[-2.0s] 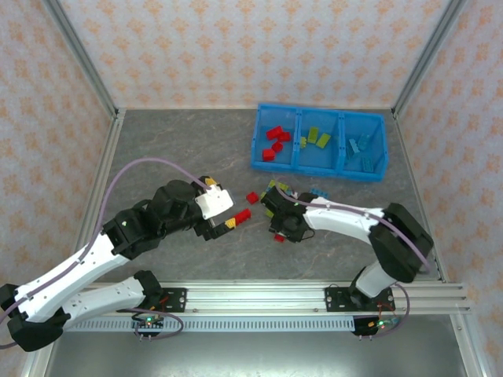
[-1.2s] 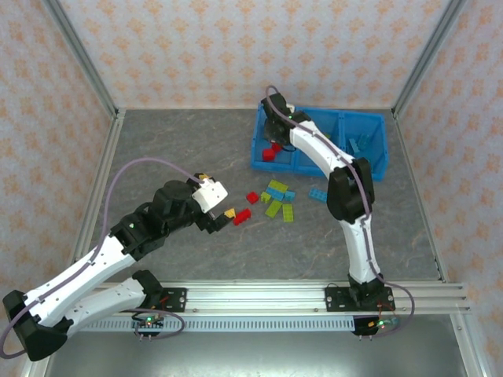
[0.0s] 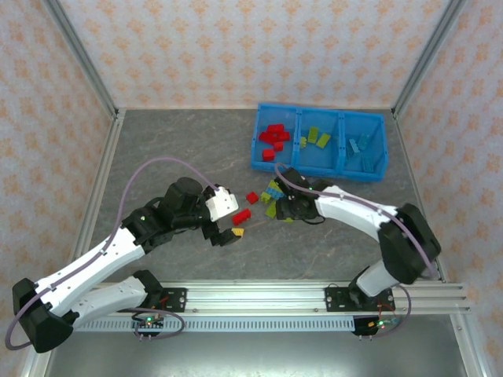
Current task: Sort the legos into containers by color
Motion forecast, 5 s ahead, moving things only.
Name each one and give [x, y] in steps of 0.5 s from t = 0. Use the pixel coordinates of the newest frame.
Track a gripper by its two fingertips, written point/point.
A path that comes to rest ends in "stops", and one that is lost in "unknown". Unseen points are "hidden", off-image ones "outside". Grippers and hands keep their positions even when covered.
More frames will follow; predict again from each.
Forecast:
long green brick: [288, 213] [288, 213] hidden hidden [316, 148] stops
long blue brick: hidden hidden hidden [318, 194] [318, 194] [318, 194] hidden hidden hidden [356, 154] hidden
robot's left gripper: [231, 198]/[242, 229] [230, 198]/[241, 229] [230, 198]/[241, 229] [227, 195]/[239, 226] [226, 194]/[238, 225] [228, 196]/[240, 227] [227, 197]/[239, 227] [227, 197]/[239, 227] [227, 197]/[239, 227] [224, 194]/[237, 225] [220, 182]/[240, 203]
robot's right gripper: [283, 212]/[302, 211] [283, 215]/[294, 214] [300, 196]/[307, 197] [317, 137]/[324, 139] [319, 139]/[333, 143] [319, 192]/[340, 204] [307, 191]/[329, 201] [318, 200]/[333, 207] [357, 158]/[370, 169] [360, 133]/[377, 148] [320, 148]/[344, 160]

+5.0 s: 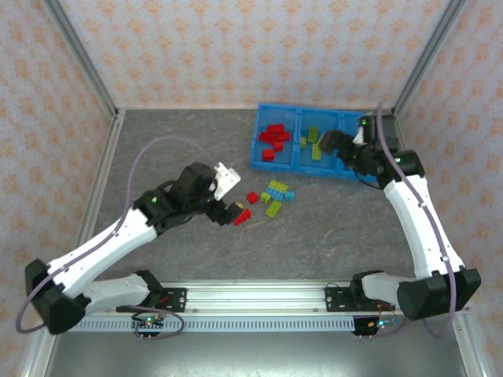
long red brick: [241, 217] [241, 217] [241, 217] [254, 192] [267, 167] [280, 142] stops
robot's left gripper: [219, 184]/[239, 206] [236, 206]/[251, 217] [240, 213]/[247, 218] [241, 215]/[246, 218] [268, 138]/[274, 140] [266, 129]/[280, 135] [211, 152]/[236, 171] [209, 177]/[230, 203] [210, 178]/[231, 204] [211, 182]/[231, 208] [211, 183]/[231, 209]
robot's right gripper: [326, 143]/[350, 157] [295, 199]/[319, 207] [295, 200]/[319, 209] [296, 200]/[319, 209] [296, 190]/[318, 202] [301, 192]/[323, 207] [286, 191]/[306, 201] [286, 192]/[298, 199] [299, 195]/[307, 200] [362, 144]/[368, 151] [358, 141]/[370, 157]

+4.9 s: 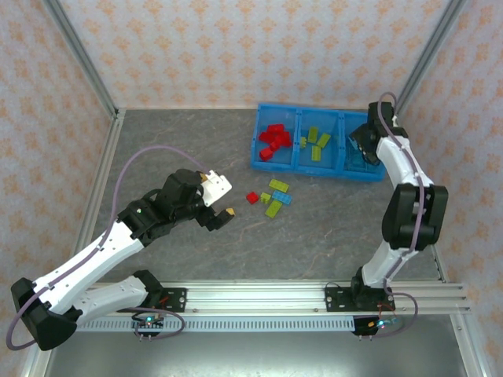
long blue brick: [281, 197] [281, 197] [281, 198] [284, 201] hidden hidden [352, 148] stops
robot's left gripper: [211, 182]/[230, 209] [214, 184]/[232, 211] [219, 188]/[234, 217] stops
robot's right gripper: [359, 138]/[371, 153] [290, 172]/[309, 181] [272, 191]/[294, 199] [275, 194]/[294, 201] [298, 184]/[312, 193] [364, 137]/[373, 149] [354, 130]/[371, 149] [282, 177]/[305, 183] [270, 184]/[293, 191] [274, 187]/[291, 192] [280, 191]/[305, 198]

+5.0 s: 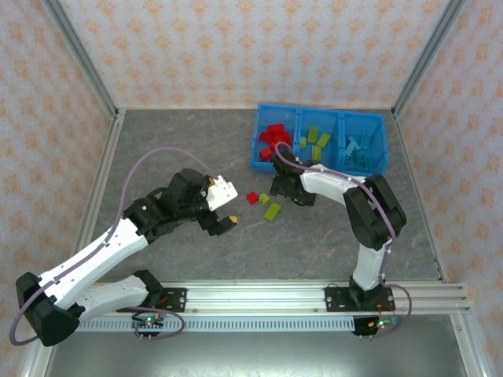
small green brick: [264, 199] [264, 199] [264, 199] [264, 199] [264, 199] hidden hidden hidden hidden hidden [313, 150]
robot's left gripper: [219, 189]/[235, 217] [219, 188]/[235, 217] [219, 188]/[235, 217] [216, 187]/[232, 216] [229, 185]/[249, 208] [254, 190]/[272, 205] [256, 196]/[267, 205] [261, 195]/[269, 202] [269, 191]/[275, 197] [309, 134]/[318, 140] [292, 127]/[306, 136]
robot's right gripper: [280, 191]/[305, 198] [288, 192]/[305, 196] [311, 162]/[325, 169] [317, 121]/[337, 132] [308, 157]/[333, 166] [314, 195]/[339, 204] [315, 200]/[340, 209] [315, 201]/[340, 210] [315, 200]/[340, 210] [320, 197]/[344, 208] [322, 197]/[346, 208]

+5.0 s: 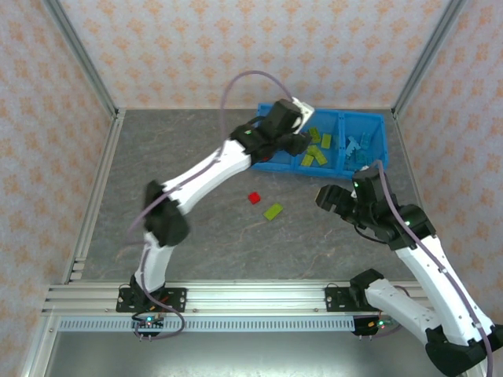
small red brick: [254, 198] [254, 198] [254, 198] hidden hidden [267, 145] [263, 146] [262, 146] hidden hidden hidden
long green brick: [273, 211] [273, 211] [273, 211] [273, 211] [273, 211] [273, 211] [273, 211] hidden hidden hidden [328, 162]
robot's left gripper: [291, 127]/[305, 136] [206, 148]/[225, 159] [187, 180]/[213, 201] [187, 185]/[213, 206] [187, 186]/[214, 206] [207, 199]/[232, 209] [253, 209]/[270, 220] [271, 213]/[276, 217] [295, 176]/[301, 180] [309, 139]/[318, 145] [283, 135]/[297, 143]
robot's right gripper: [322, 197]/[345, 208] [272, 193]/[297, 193] [251, 201]/[272, 195] [252, 201]/[260, 199] [266, 149]/[273, 149] [267, 133]/[284, 133] [316, 162]/[344, 168] [322, 176]/[350, 184] [320, 179]/[348, 188] [323, 181]/[350, 191] [331, 181]/[361, 192]

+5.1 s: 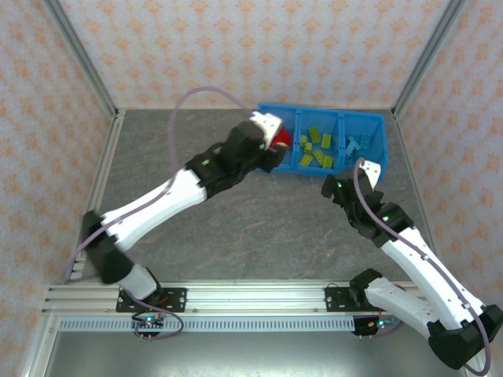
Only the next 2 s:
robot's left gripper: [265, 136]/[281, 145] [157, 181]/[189, 183] [144, 188]/[173, 186] [152, 182]/[179, 180] [150, 179]/[178, 176]
robot's right gripper: [334, 180]/[365, 191] [352, 175]/[378, 187] [355, 164]/[381, 175] [343, 174]/[369, 182] [341, 174]/[367, 181]

